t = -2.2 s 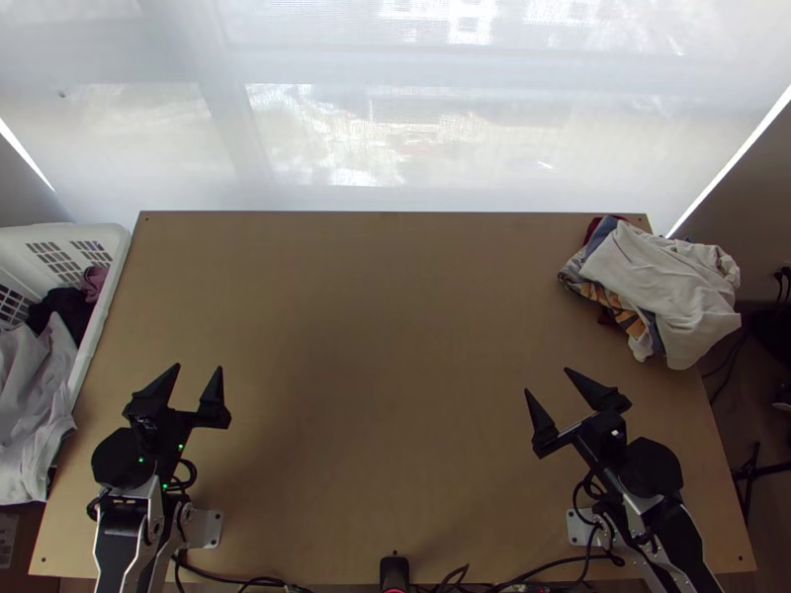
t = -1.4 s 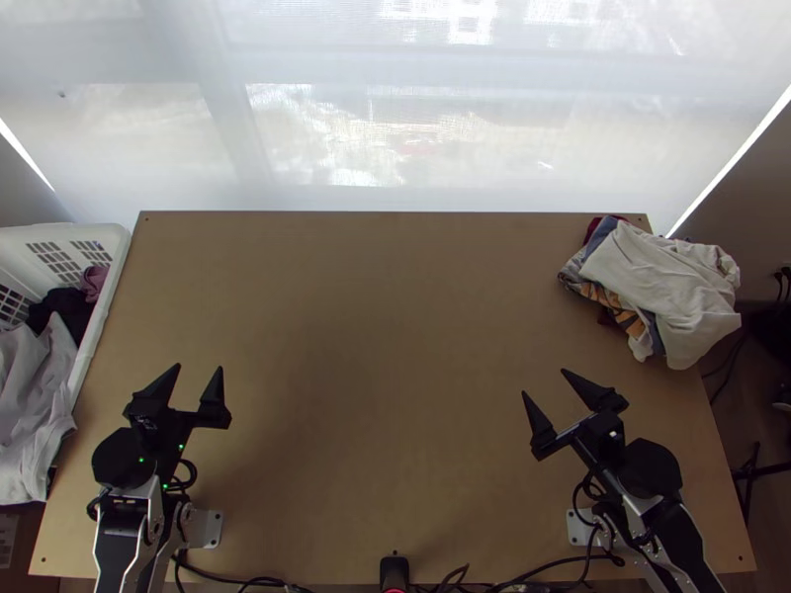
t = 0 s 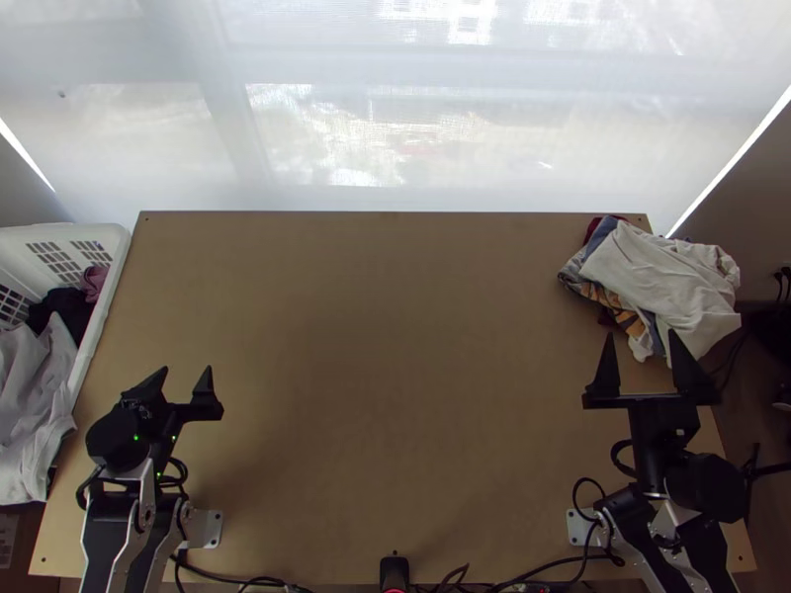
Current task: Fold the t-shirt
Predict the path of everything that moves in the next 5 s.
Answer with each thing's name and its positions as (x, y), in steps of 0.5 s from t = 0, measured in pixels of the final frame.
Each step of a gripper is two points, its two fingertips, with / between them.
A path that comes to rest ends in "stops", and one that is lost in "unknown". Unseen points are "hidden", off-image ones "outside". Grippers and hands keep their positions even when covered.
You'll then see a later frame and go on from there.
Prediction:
gray t-shirt: (30, 408) (30, 408) (30, 408) (30, 408) (30, 408) (30, 408) (29, 408) (28, 395) (87, 351) (235, 284) (310, 278)
robot's left gripper: (168, 368)/(214, 368) (90, 338)/(144, 326) (5, 333)/(55, 306) outside outside/(14, 350) outside/(29, 382) outside outside outside (137, 127)/(137, 127) (395, 252)/(395, 252)
robot's right gripper: (603, 330)/(668, 326) (567, 312)/(627, 300) (557, 334)/(612, 317) (558, 340)/(614, 319) (567, 360)/(621, 338) (575, 381)/(628, 358) (576, 383)/(627, 361) (575, 368)/(629, 347) (583, 361)/(640, 341) (593, 362)/(654, 342) (604, 356)/(668, 335)

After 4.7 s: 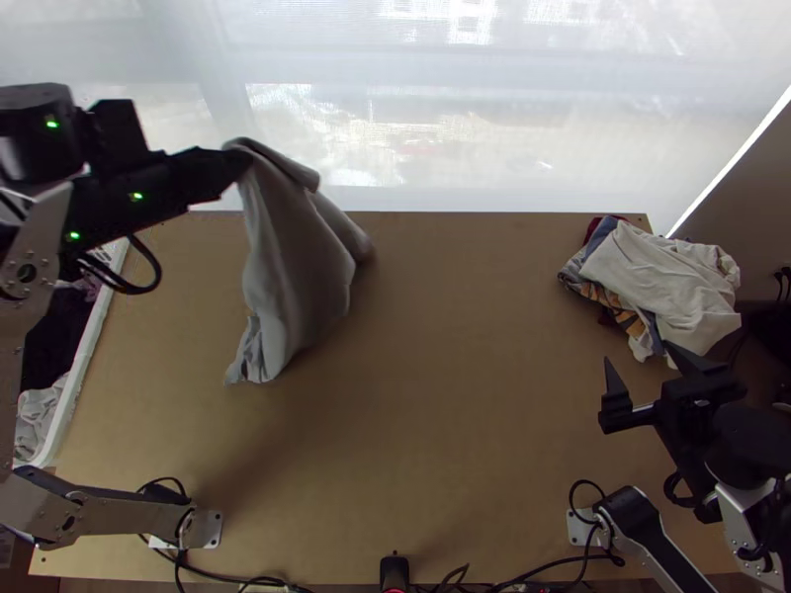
gray t-shirt: (294, 257) (320, 292) (346, 326) (372, 361) (372, 361) (372, 361) (372, 361) (372, 361) (372, 361) (378, 350) (388, 331)
robot's left gripper: (248, 158)/(248, 158) (458, 316)/(458, 316) (479, 384)/(516, 421) (378, 288)/(420, 312) (223, 268)/(268, 269) (159, 338)/(204, 327) (155, 375)/(197, 360) (161, 377)/(202, 362) stops
robot's right gripper: (597, 357)/(660, 338) (609, 355)/(675, 333) (613, 353)/(680, 332) (577, 333)/(637, 307) (472, 337)/(515, 296) (392, 382)/(418, 334) (370, 416)/(387, 376) (360, 408)/(373, 377) (362, 392)/(364, 388) (355, 365)/(355, 365) (375, 333)/(375, 333)

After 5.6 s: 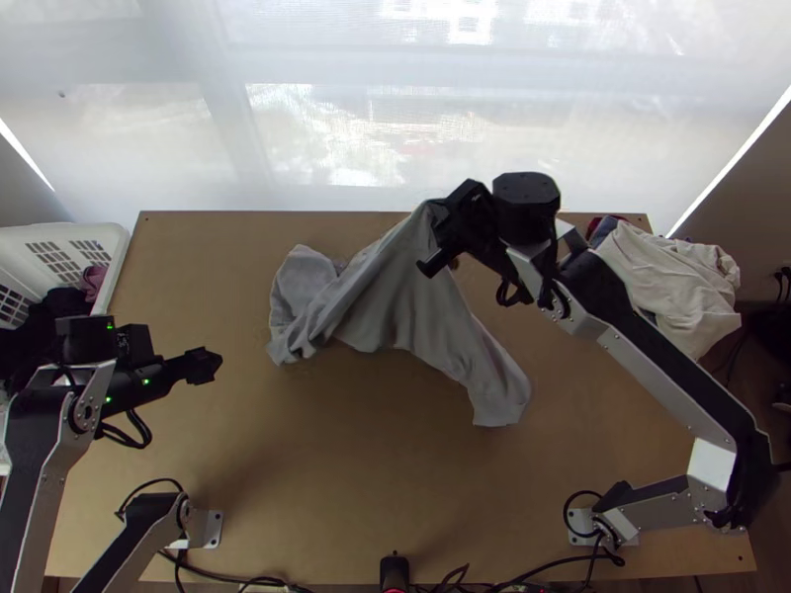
gray t-shirt: (400, 309) (427, 249) (352, 245) (341, 264) (353, 284) (365, 305) (370, 309) (374, 309) (374, 290) (372, 258) (371, 237)
robot's left gripper: (184, 371)/(224, 361) (217, 360)/(256, 358) (229, 358)/(268, 359) (233, 365)/(272, 367) (238, 369)/(277, 375) (279, 403)/(312, 426) (313, 396)/(343, 425) (326, 401)/(345, 418) (332, 400)/(332, 400) (282, 321)/(282, 321) (174, 199)/(174, 199)
robot's right gripper: (423, 202)/(423, 202) (441, 87)/(441, 87) (301, 83)/(301, 83) (301, 48)/(301, 48) (371, 103)/(371, 103) (420, 144)/(420, 144) (437, 152)/(437, 152) (444, 158)/(444, 158) (456, 171)/(456, 171) (485, 153)/(485, 153) (544, 121)/(544, 121)

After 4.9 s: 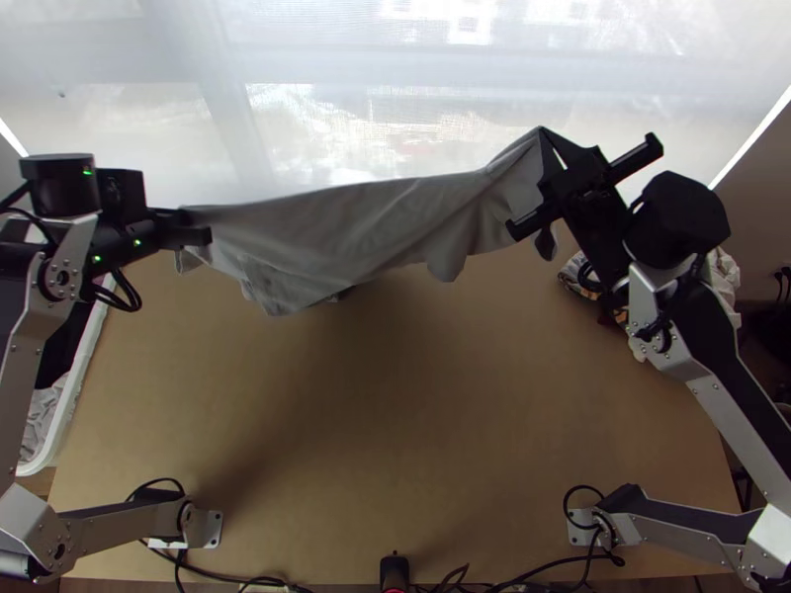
gray t-shirt: (370, 232) (376, 255) (377, 316) (376, 320) stops
robot's left gripper: (197, 221)/(197, 221) (173, 216)/(173, 216) (250, 286)/(250, 286) (288, 269)/(288, 269) (299, 274)/(328, 282) (286, 315)/(317, 327) (298, 308)/(330, 321) (310, 304)/(341, 316) (319, 299)/(350, 311) (322, 301)/(353, 314) (315, 307)/(346, 320)
robot's right gripper: (532, 127)/(532, 127) (547, 160)/(547, 160) (513, 260)/(513, 260) (504, 301)/(504, 301) (505, 305)/(505, 305) (504, 302)/(504, 302) (508, 304)/(508, 304) (512, 305)/(512, 305) stops

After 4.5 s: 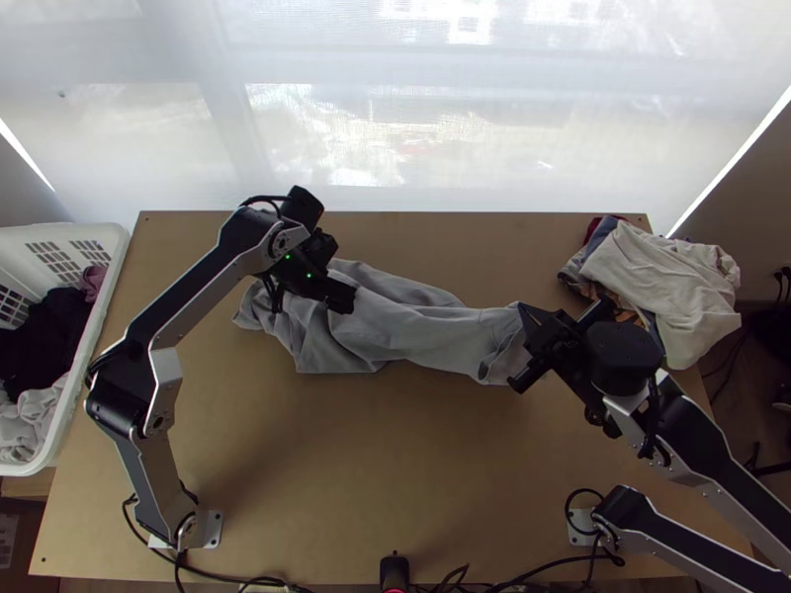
gray t-shirt: (378, 324) (378, 324) (378, 324) (378, 324) (378, 324) (378, 324) (378, 324) (379, 323) (383, 315) (398, 274) (386, 255)
robot's left gripper: (322, 301)/(353, 314) (315, 307)/(346, 320) (314, 305)/(345, 319) (314, 305)/(345, 319) (321, 309)/(342, 319) (319, 315)/(337, 322) (313, 314)/(321, 317) (321, 308)/(321, 308) (289, 273)/(289, 273) (214, 221)/(214, 221) (120, 177)/(120, 177)
robot's right gripper: (515, 304)/(515, 304) (517, 304)/(517, 304) (517, 304)/(517, 304) (517, 305)/(517, 305) (518, 305)/(518, 305) (518, 304)/(518, 304) (519, 304)/(519, 304) (520, 303)/(520, 303) (534, 277)/(534, 277) (590, 206)/(590, 206) (648, 154)/(648, 154)

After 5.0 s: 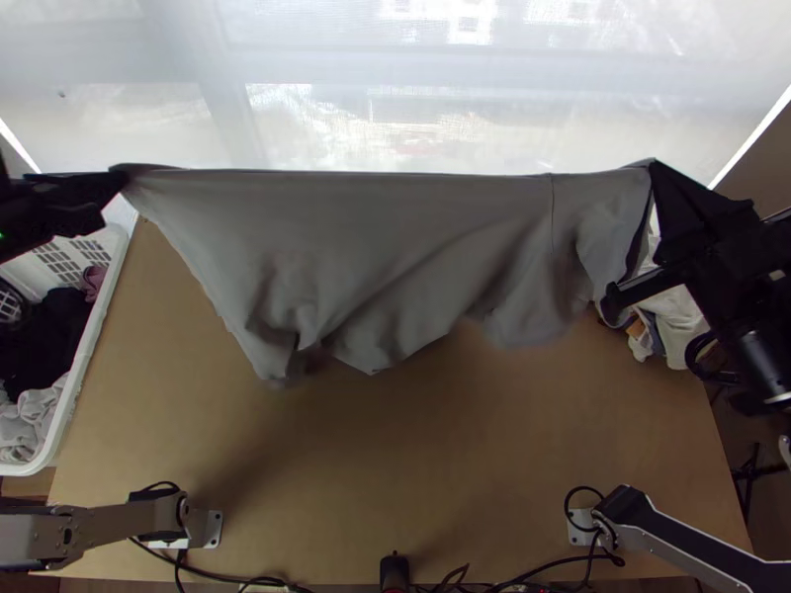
gray t-shirt: (386, 255) (400, 285) (414, 316) (407, 319) (399, 322) (392, 302) (390, 297) (391, 305) stops
robot's left gripper: (120, 177)/(120, 177) outside outside (35, 255)/(35, 255) (160, 233)/(160, 233) (216, 194)/(216, 194) (245, 180)/(245, 180) (261, 210)/(283, 210) (252, 230)/(288, 229) (244, 330)/(279, 335) (253, 383)/(283, 389)
robot's right gripper: (648, 154)/(648, 154) (789, 101)/(789, 101) outside (765, 241)/(765, 241) (590, 212)/(590, 212) (545, 150)/(545, 150) (507, 138)/(507, 138) (482, 173)/(494, 169) (479, 172)/(521, 160) (497, 205)/(544, 191) (487, 270)/(533, 247)

